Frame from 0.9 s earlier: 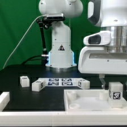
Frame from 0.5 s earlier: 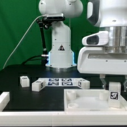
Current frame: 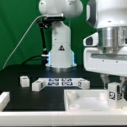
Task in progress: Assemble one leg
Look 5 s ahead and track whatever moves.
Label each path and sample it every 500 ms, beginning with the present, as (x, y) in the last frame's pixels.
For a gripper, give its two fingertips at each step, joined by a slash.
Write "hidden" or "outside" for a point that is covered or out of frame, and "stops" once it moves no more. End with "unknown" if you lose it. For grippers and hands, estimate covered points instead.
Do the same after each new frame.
gripper: (111, 90)/(119, 92) (114, 89)/(117, 92) (112, 88)/(118, 93) (108, 88)/outside (109, 89)/outside (108, 90)/outside (111, 90)/(122, 91) (113, 90)/(123, 92) (117, 89)/(121, 92) (118, 88)/(121, 92) (113, 88)/outside

